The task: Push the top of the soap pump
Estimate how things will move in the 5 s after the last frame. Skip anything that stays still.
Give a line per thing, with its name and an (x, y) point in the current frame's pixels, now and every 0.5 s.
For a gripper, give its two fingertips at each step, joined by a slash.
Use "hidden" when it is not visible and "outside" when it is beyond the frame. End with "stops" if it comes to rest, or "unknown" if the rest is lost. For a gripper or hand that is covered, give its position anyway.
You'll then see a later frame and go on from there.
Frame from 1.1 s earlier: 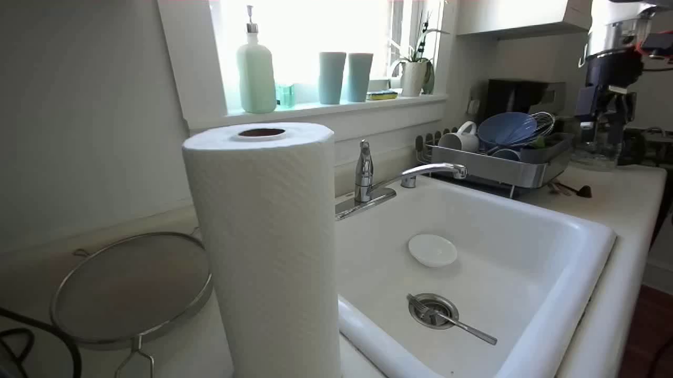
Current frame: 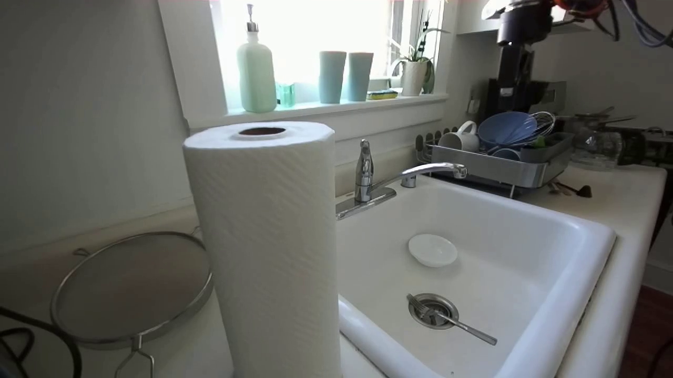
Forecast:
gripper: (515, 107)/(505, 110) (422, 95)/(421, 99) (364, 108)/(374, 113) (352, 108)/(363, 115) (340, 117)/(354, 124) (320, 133)/(329, 137) (307, 145)/(307, 145) (306, 149)/(306, 149) (306, 151)/(307, 151) (310, 153)/(310, 153) (309, 156)/(309, 156)

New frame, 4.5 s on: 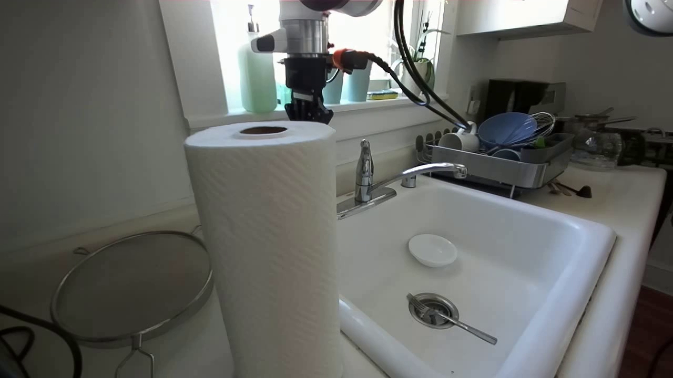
gripper: (310, 153)/(310, 153) (309, 156)/(309, 156) (307, 158)/(307, 158) (307, 157)/(307, 157) (306, 156)/(306, 156) (306, 155)/(306, 155) (304, 151)/(309, 153) (295, 132)/(310, 140) (303, 82)/(306, 91) (350, 25)/(339, 25) (398, 11)/(377, 8)

